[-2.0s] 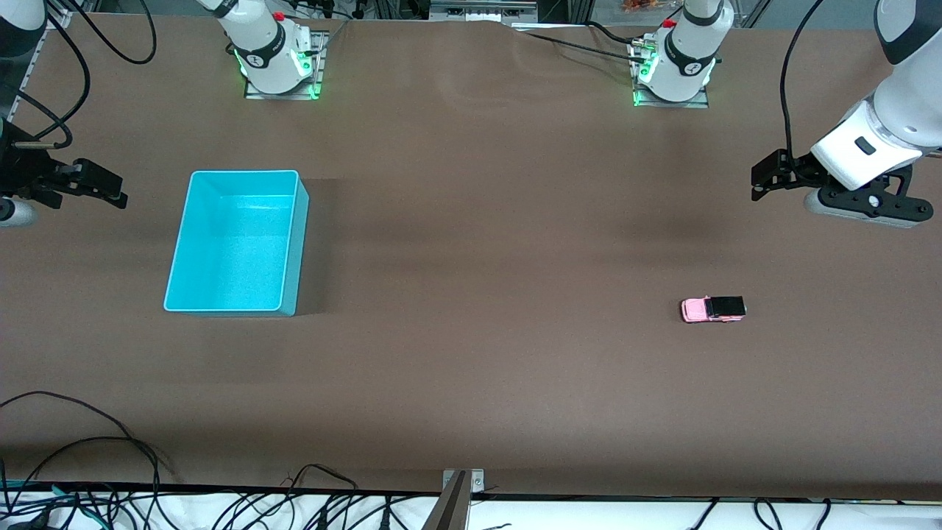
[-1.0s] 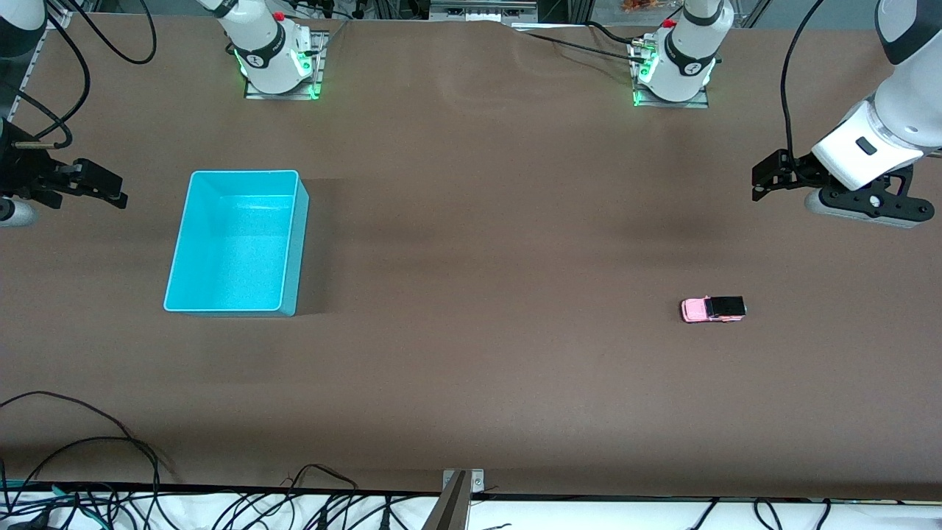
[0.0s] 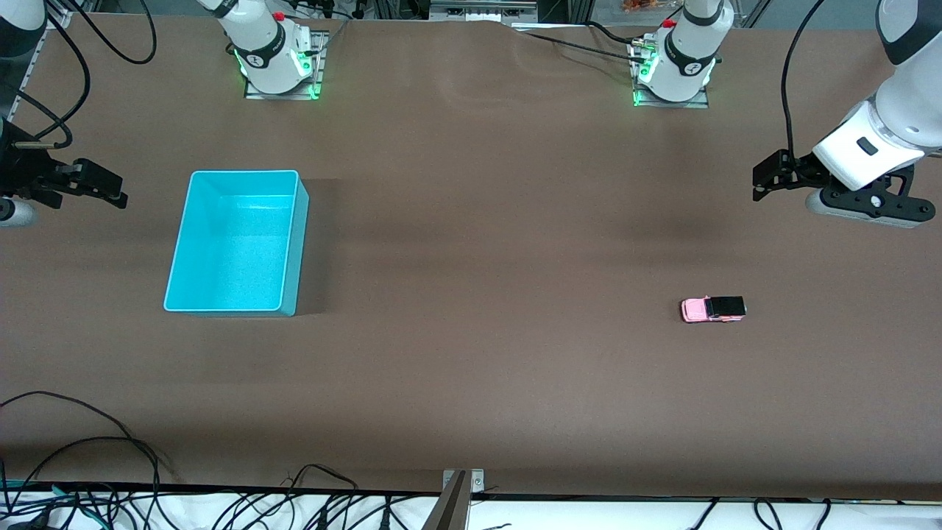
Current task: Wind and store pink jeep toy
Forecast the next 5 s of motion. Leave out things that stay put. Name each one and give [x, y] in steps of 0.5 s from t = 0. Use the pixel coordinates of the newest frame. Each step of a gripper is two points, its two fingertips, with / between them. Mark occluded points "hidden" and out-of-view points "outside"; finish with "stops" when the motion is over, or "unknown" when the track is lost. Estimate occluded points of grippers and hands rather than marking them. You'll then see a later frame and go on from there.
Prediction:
robot's left gripper: [757, 195]/[815, 205] [758, 195]/[816, 205] [761, 197]/[819, 206] [766, 201]/[823, 209] [753, 216]/[805, 233] [758, 242]/[796, 277] [730, 281]/[748, 322] [728, 288]/[737, 329] [723, 290]/[728, 330] [717, 293]/[719, 323] [714, 300]/[715, 320]

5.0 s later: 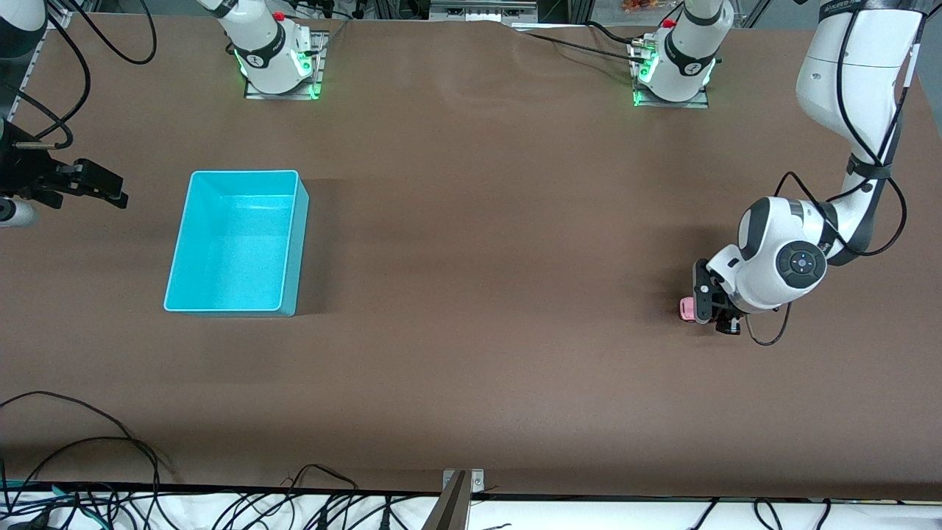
pink toy jeep with black roof: [712, 309] [712, 309] [751, 309] [797, 303] [812, 302] [809, 302] [791, 302] [733, 300] [644, 297] [529, 293] [404, 289]
robot's left gripper: [714, 300]/[715, 320] [715, 300]/[716, 320] [755, 300]/[756, 321] [801, 293]/[803, 314] [815, 292]/[818, 313] [821, 292]/[825, 316] [846, 290]/[852, 330] [843, 289]/[856, 332] [829, 275]/[850, 318] [812, 268]/[839, 311] [799, 258]/[836, 297]

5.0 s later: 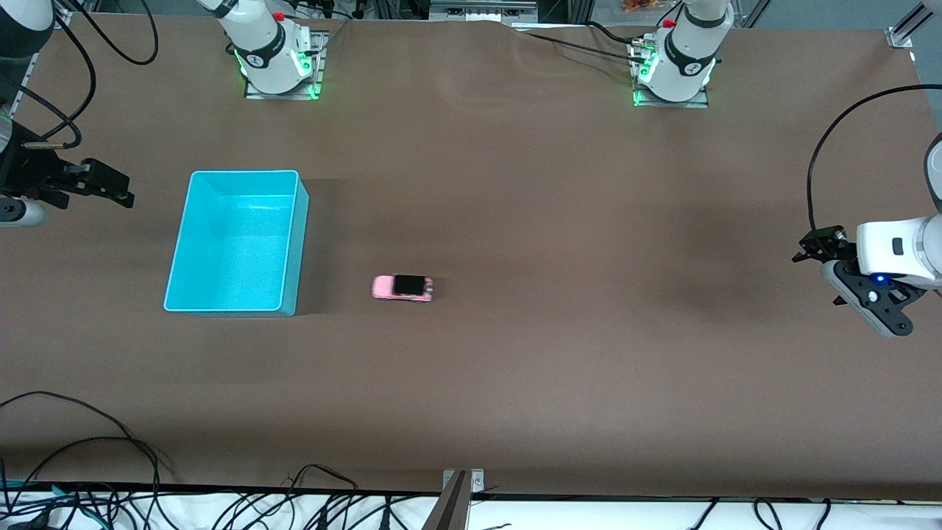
pink toy jeep with black roof: [402, 289] [325, 283] [325, 283] [325, 283] [325, 283] [325, 283] [322, 278] [280, 257] [213, 234] [229, 228] [244, 216]
robot's left gripper: [798, 258]/[836, 297] [781, 260]/[829, 290] [778, 258]/[828, 286] [771, 231]/[827, 253] [760, 179]/[815, 200] [769, 188]/[827, 205] stops
robot's right gripper: [69, 203]/[128, 202] [94, 208]/[153, 204] [187, 233]/[236, 207] [264, 279]/[287, 238] [300, 295]/[312, 255] [316, 294]/[325, 258] [324, 293]/[327, 273] [270, 265]/[274, 240] [192, 245]/[194, 220] [223, 240]/[224, 219] [238, 224]/[240, 203]

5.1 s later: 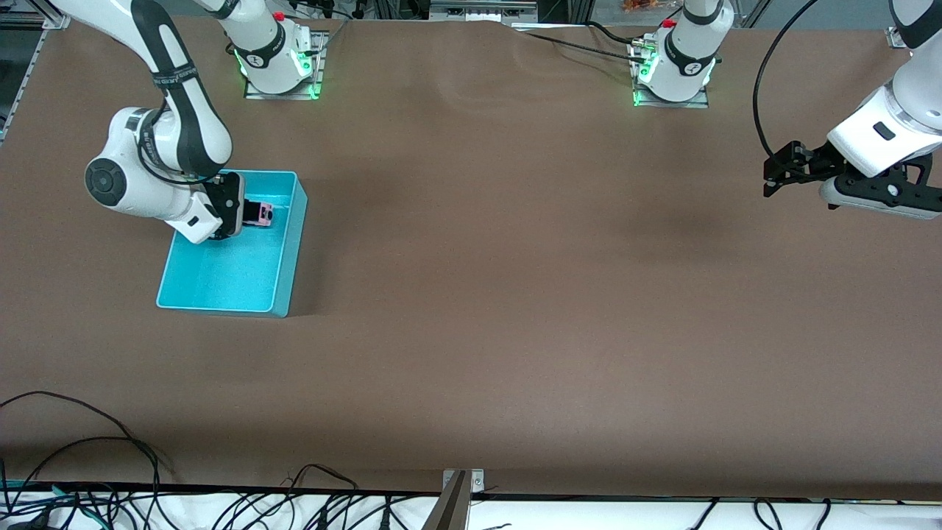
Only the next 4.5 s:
robot's right gripper: [241, 222]/[243, 202] [236, 238]/[240, 203] [173, 272]/[197, 230] [110, 259]/[162, 233] [57, 224]/[118, 212] [27, 203]/[91, 194] [32, 170]/[94, 167] [29, 174]/[92, 172] stops

